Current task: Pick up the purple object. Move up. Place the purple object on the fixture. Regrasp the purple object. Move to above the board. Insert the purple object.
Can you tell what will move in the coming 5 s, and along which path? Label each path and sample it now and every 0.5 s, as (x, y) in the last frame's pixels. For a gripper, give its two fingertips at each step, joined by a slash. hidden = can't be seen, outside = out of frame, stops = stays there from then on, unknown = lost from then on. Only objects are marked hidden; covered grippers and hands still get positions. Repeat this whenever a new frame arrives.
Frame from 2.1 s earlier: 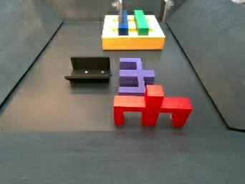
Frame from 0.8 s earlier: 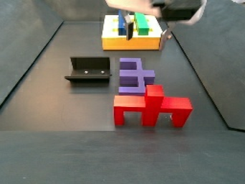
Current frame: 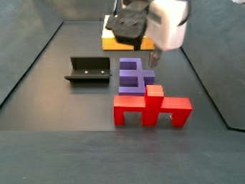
purple three-pronged block: (135, 77) (135, 77) (135, 77) (135, 77) (135, 77) (136, 78) (136, 75) (136, 71) (136, 67) (127, 62) (121, 55)
gripper: (136, 50)/(151, 65) (142, 62)/(147, 79) (152, 66)/(154, 83) (149, 73)/(151, 84) (151, 75)/(152, 82) (151, 74)/(152, 82) (152, 75)/(153, 83) (155, 62)/(156, 70) (152, 62)/(154, 70) (141, 52)/(145, 59) (132, 43)/(138, 50)

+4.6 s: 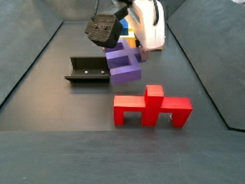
purple three-pronged block: (125, 61) (120, 54) (115, 46) (110, 38) (106, 32) (103, 31) (99, 34) (95, 41) (90, 49) (89, 56) (90, 61)
gripper: (139, 51)/(143, 58) (131, 40)/(137, 47) (123, 29)/(131, 36) (116, 20)/(126, 26) (108, 14)/(119, 18) (101, 14)/(114, 16) (94, 14)/(108, 15) (88, 21)/(101, 22) (82, 32)/(94, 33) (84, 42)/(96, 42) (78, 45)/(101, 45)

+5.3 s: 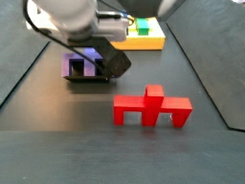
gripper: (75, 43)/(102, 44) (69, 33)/(98, 33) (67, 26)/(96, 25) (64, 22)/(95, 20) (64, 21)/(97, 19) (65, 22)/(98, 20) (69, 19)/(101, 19) (71, 24)/(101, 22) (76, 38)/(104, 34) (80, 47)/(107, 43) (79, 48)/(105, 45)

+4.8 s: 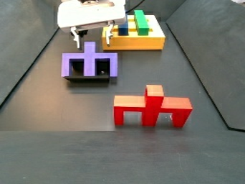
purple three-pronged block: (90, 61) (90, 61) (90, 61) (88, 61) (89, 58) (90, 57) (89, 56) (81, 15) hidden hidden hidden
gripper: (80, 48)/(107, 45) (76, 51)/(103, 48) (75, 53)/(102, 50) (79, 51)/(96, 50) (82, 48)/(94, 46) (84, 47)/(96, 45) (83, 47)/(95, 46) (73, 1)/(88, 0) outside outside outside

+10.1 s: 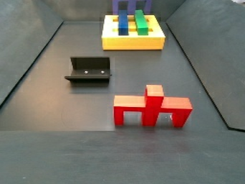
purple three-pronged block: (132, 2) (132, 2) (132, 2) (132, 4) (132, 9) (132, 10) stops
gripper: outside outside outside outside outside outside outside (126, 1)/(135, 1) stops

